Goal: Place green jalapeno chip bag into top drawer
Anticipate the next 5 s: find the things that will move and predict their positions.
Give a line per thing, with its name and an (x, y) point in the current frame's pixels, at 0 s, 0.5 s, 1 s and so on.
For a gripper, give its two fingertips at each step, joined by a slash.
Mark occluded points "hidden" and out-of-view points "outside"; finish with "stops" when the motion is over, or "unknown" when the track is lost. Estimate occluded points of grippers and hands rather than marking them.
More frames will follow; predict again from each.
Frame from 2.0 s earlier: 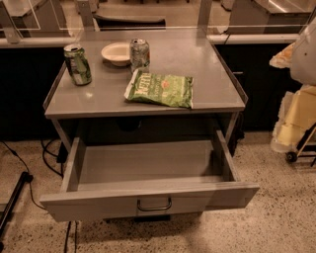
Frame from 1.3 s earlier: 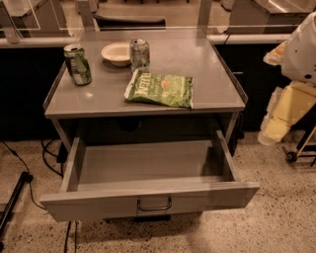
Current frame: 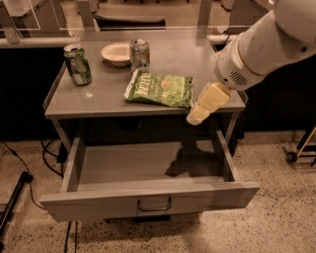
robot gripper with yellow fingers: (192, 122)/(213, 58) (194, 119)/(217, 55) (188, 114)/(213, 55) (179, 110)/(204, 57) (168, 107)/(194, 59) (157, 106)/(182, 63) (143, 105)/(168, 66) (144, 105)/(167, 68) (145, 105)/(168, 70) (148, 104)/(167, 76) (153, 98)/(161, 86)

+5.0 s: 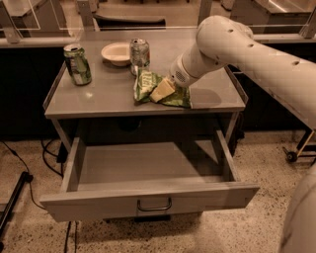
green jalapeno chip bag: (161, 89) (163, 78) (163, 75) (170, 72) (181, 72) (181, 81) (178, 94) (172, 121) (167, 147) (161, 153) (154, 159)
robot gripper with yellow fingers: (153, 98)/(161, 86) (156, 82)/(161, 75) (157, 77)/(160, 72) (162, 75)/(166, 69) (172, 76)/(175, 70) (172, 86)/(175, 79) (170, 99)/(173, 92) (166, 127)/(169, 119) (161, 152)/(163, 144) (155, 158)/(157, 151) (149, 164)/(151, 157)

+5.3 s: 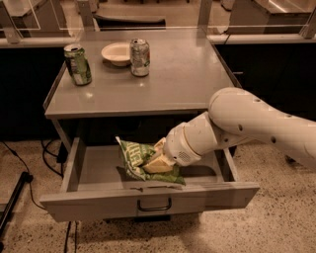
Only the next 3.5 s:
green jalapeno chip bag: (150, 163) (149, 160) (147, 158) (145, 158) stops
robot gripper with yellow fingers: (145, 168)/(147, 162) (144, 166)/(146, 159) (143, 163)/(145, 156) (140, 162)/(143, 156) stops

